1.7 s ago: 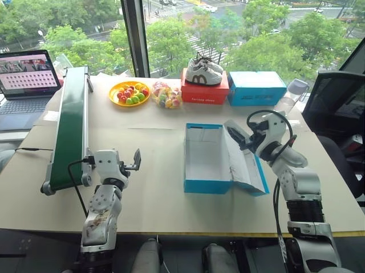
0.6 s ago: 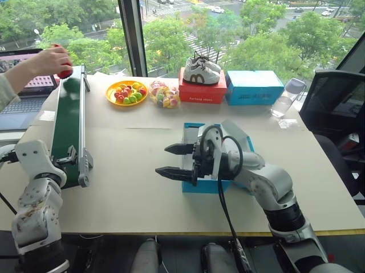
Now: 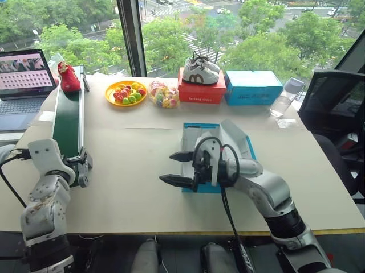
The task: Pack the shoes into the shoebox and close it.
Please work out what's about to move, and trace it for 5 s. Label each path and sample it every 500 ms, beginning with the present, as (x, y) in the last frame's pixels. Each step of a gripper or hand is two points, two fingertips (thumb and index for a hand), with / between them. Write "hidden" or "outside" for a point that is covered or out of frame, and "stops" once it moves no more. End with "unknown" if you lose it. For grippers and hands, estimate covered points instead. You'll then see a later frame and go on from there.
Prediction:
red shoe: (69, 78) (68, 93) (67, 107) (64, 122) (60, 136) (73, 135) (107, 117) (141, 98) (164, 104) (164, 105) (166, 109)
left gripper: (54, 148)/(83, 147) (54, 147)/(83, 146) (54, 144)/(83, 143) (57, 147)/(80, 145) (59, 149)/(78, 148) (73, 144)/(88, 142) (103, 129)/(117, 126) (134, 113)/(145, 110) (160, 120)/(170, 119) (169, 123)/(178, 122) (171, 126)/(179, 126)
right gripper: (159, 177)/(169, 157) (162, 179)/(171, 158) (164, 181)/(172, 159) (164, 180)/(173, 159) (165, 180)/(174, 159) (168, 166)/(176, 150) (175, 131)/(181, 127) (182, 96)/(186, 104) (179, 98)/(184, 116) (173, 98)/(177, 114) (173, 109)/(175, 111)

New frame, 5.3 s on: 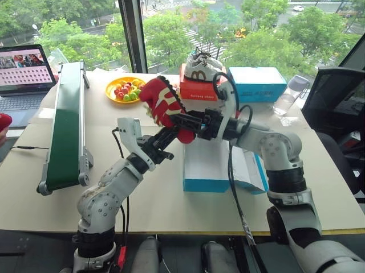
red shoe: (167, 109) (171, 111) (183, 98) (212, 145) (209, 144) (205, 147) stops
red shoe: (1, 122) (1, 122) (1, 122) (1, 122) (1, 125) (1, 116) (40, 64) (60, 71) (65, 84) (64, 98) (63, 116)
left gripper: (172, 127)/(180, 127) (167, 125)/(175, 124) (168, 127)/(184, 133) (164, 142)/(177, 152) (125, 138)/(141, 144) (48, 143)/(74, 142) (51, 144)/(78, 142) (52, 146)/(79, 145) stops
right gripper: (169, 117)/(177, 113) (171, 109)/(177, 108) (184, 96)/(190, 98) (213, 140)/(217, 132) (210, 142)/(216, 132) (199, 115)/(218, 111) (162, 172)/(168, 149) (161, 174)/(169, 153) (159, 168)/(169, 147) stops
human hand: (9, 127)/(6, 138) (9, 127)/(6, 138) (9, 127)/(7, 137) (7, 128)/(5, 138) (3, 131)/(1, 139) (3, 123)/(2, 133) (43, 68)/(48, 56) (34, 87)/(37, 81) (7, 123)/(9, 117) (3, 131)/(3, 125) (6, 129)/(4, 119)

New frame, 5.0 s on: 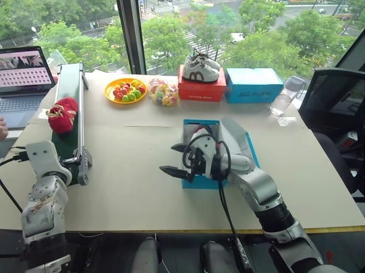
red shoe: (205, 147) (205, 147) (204, 147) (204, 147) (203, 147) (203, 147) (203, 147) (203, 147) (201, 148) (196, 153) (201, 151)
red shoe: (63, 116) (62, 137) (102, 127) (143, 117) (168, 111) (171, 110) (198, 111) (200, 143) (195, 156) (186, 163) (191, 163)
blue shoebox with hinged lid: (216, 154) (216, 154) (215, 154) (215, 154) (214, 154) (214, 154) (214, 154) (214, 154) (213, 156) (208, 159) (214, 158)
left gripper: (52, 149)/(79, 148) (52, 151)/(79, 150) (93, 141)/(116, 141) (133, 130)/(153, 131) (160, 123)/(177, 125) (161, 123)/(184, 130) (159, 148)/(179, 161) (159, 154)/(177, 170) (150, 164)/(166, 184) (155, 160)/(171, 180) (154, 158)/(170, 178)
right gripper: (159, 168)/(171, 147) (160, 167)/(171, 147) (161, 144)/(171, 134) (162, 120)/(171, 122) (167, 109)/(172, 114) (172, 113)/(176, 115) (200, 114)/(205, 114) (204, 143)/(208, 138) (197, 154)/(201, 147) (189, 162)/(193, 152) (194, 117)/(199, 114)
human hand: (6, 129)/(4, 119) (7, 130)/(11, 121) (7, 131)/(12, 123) (6, 133)/(13, 125) (6, 134)/(13, 127) (6, 134)/(13, 127) (5, 131)/(10, 122) (9, 132)/(18, 125) (7, 132)/(15, 126) (7, 134)/(15, 129) (12, 129)/(21, 123)

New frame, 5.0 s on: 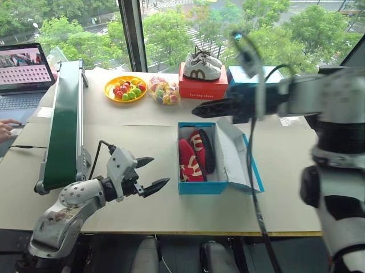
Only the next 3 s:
blue shoebox with hinged lid: (214, 158) (214, 157) (214, 155) (217, 151) (201, 153) stops
left gripper: (154, 159)/(170, 179) (158, 155)/(173, 175) (160, 153)/(174, 174) (161, 152)/(175, 173) (160, 151)/(175, 172) (156, 149)/(172, 168) (152, 146)/(171, 162)
right gripper: (192, 112)/(197, 109) (224, 192)/(228, 189) (239, 196)/(243, 193) (250, 163)/(255, 161) (215, 131)/(220, 130) (184, 134)/(189, 131) (183, 140)/(187, 137)
human hand: (12, 129)/(21, 123) (13, 130)/(22, 123) (9, 133)/(17, 127) (3, 138)/(12, 132) (3, 139)/(12, 133) (5, 138)/(14, 132) (7, 138)/(16, 131)

